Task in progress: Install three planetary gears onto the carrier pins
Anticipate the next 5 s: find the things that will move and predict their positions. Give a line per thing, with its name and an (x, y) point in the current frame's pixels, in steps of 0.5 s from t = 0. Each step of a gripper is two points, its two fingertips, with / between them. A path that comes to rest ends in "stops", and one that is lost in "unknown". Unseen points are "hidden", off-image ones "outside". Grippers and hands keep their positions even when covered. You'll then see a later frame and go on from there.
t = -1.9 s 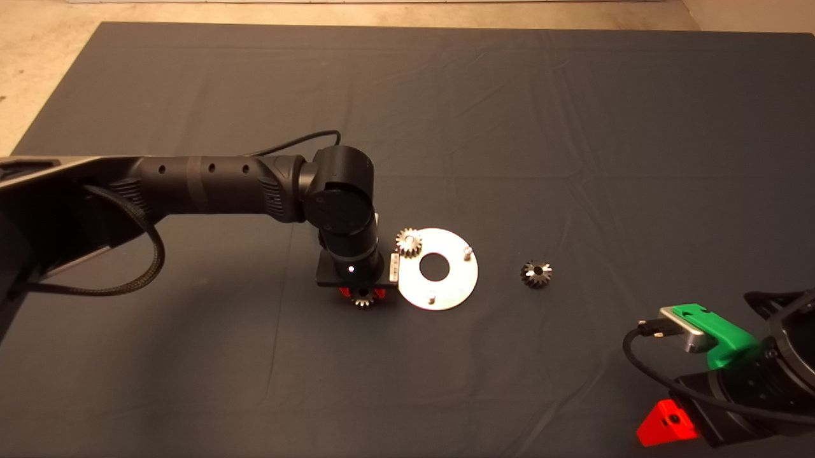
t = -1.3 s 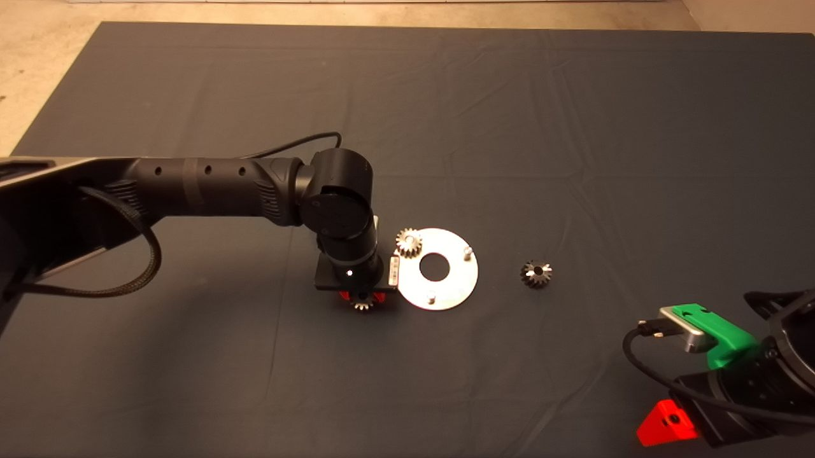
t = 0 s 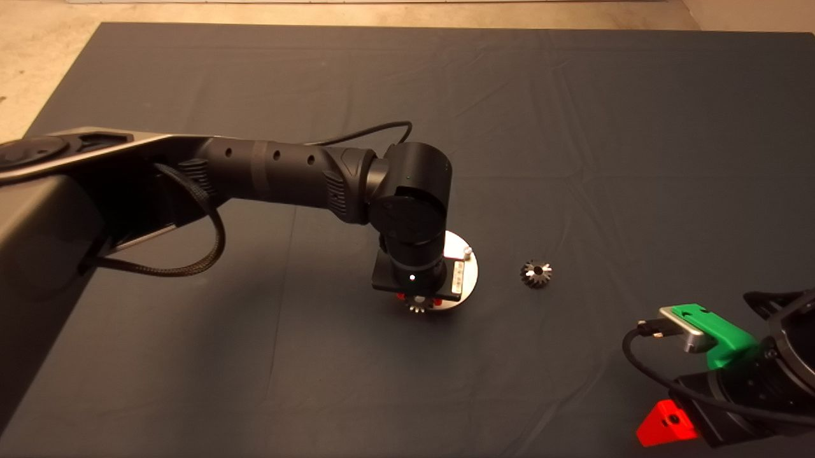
robot's left gripper: (414, 299)/(434, 302) (415, 293)/(435, 295) (419, 287)/(439, 290) (420, 284)/(439, 286) (420, 284)/(439, 286) (419, 293)/(439, 295) (419, 295)/(438, 297) (418, 292)/(438, 295) stops

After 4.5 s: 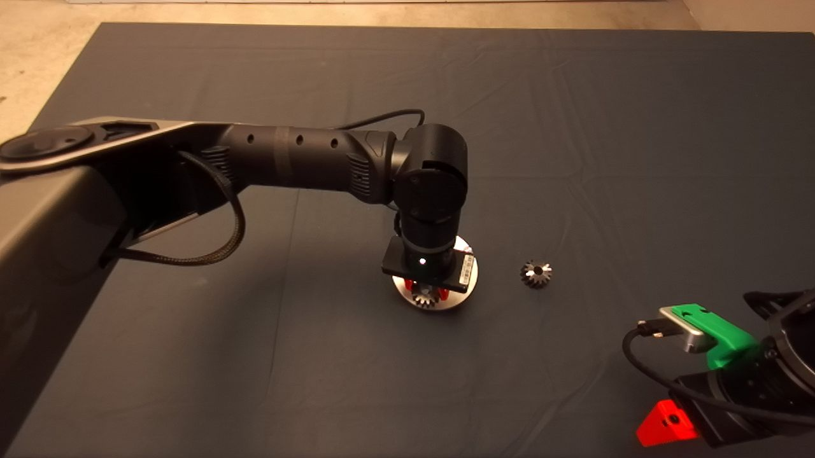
robot's left gripper: (421, 292)/(440, 296) (425, 292)/(444, 297) (425, 292)/(444, 296) (424, 292)/(443, 297) (424, 292)/(443, 297) (423, 292)/(442, 296) (422, 292)/(441, 296) (421, 292)/(443, 297) (414, 290)/(444, 297) (407, 272)/(444, 280) (383, 237)/(428, 244)

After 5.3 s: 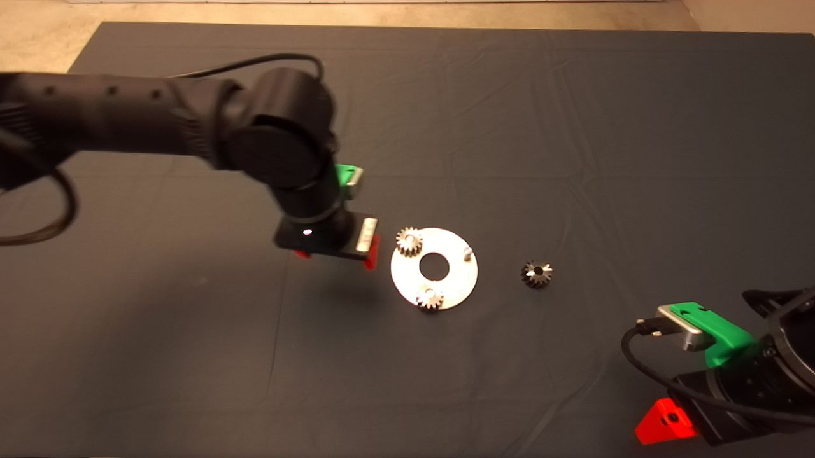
robot's left gripper: (317, 259)/(369, 264) (299, 271)/(361, 274) (279, 292)/(346, 293) (267, 328)/(339, 326) (264, 340)/(338, 338) (262, 348)/(337, 345) (264, 351)/(339, 348) (264, 353)/(340, 351) stops
robot's right gripper: (648, 438)/(725, 424) (615, 386)/(686, 376) (601, 361)/(668, 352) (575, 331)/(636, 319) (565, 291)/(620, 277) (551, 295)/(601, 277) (543, 298)/(592, 280) (540, 288)/(588, 271) (520, 288)/(565, 270) (512, 283)/(557, 265) (515, 280)/(555, 264)

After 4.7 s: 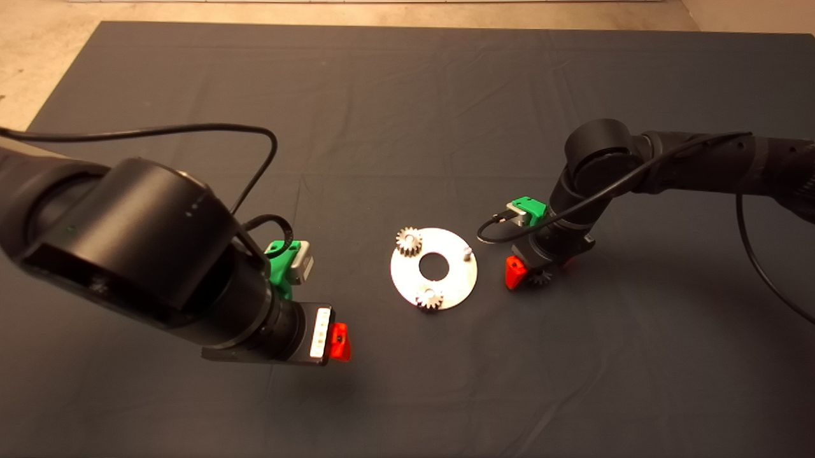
silver toothed gear: (536, 274) (536, 274) (536, 274) (537, 274) (537, 273) (537, 273) (537, 271) (530, 262) (523, 253) (511, 249) (493, 252)
robot's left gripper: (264, 357)/(340, 357) (264, 359)/(340, 358) (261, 363)/(338, 362) (260, 366)/(337, 364) (258, 370)/(336, 368) (258, 371)/(336, 369) (258, 372)/(336, 371) stops
robot's right gripper: (512, 282)/(556, 265) (516, 280)/(554, 265) (519, 279)/(551, 266) (521, 277)/(548, 267) (522, 276)/(545, 267) (523, 276)/(543, 267) (523, 274)/(542, 266) (523, 274)/(541, 267) (508, 257)/(526, 250) (496, 249)/(514, 241) (482, 253)/(500, 244)

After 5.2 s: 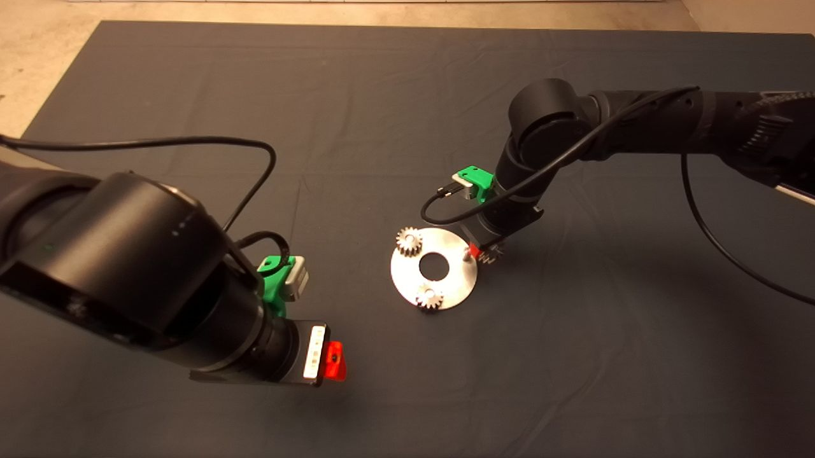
silver toothed gear: (488, 252) (480, 245) (475, 243) (472, 245) (467, 251) (468, 251) (468, 252) (467, 252) (465, 251) stops
robot's left gripper: (256, 377)/(335, 376) (255, 382)/(334, 379) (253, 386)/(334, 383) (253, 388)/(333, 385) (252, 390)/(333, 387) (250, 395)/(332, 393) stops
robot's right gripper: (477, 253)/(495, 243) (467, 244)/(485, 235) (462, 243)/(480, 233) (460, 245)/(478, 235) (456, 253)/(473, 243) (456, 252)/(473, 242) (456, 251)/(474, 241) (455, 250)/(472, 241) (454, 249)/(472, 240) (450, 247)/(468, 238) (449, 243)/(467, 233)

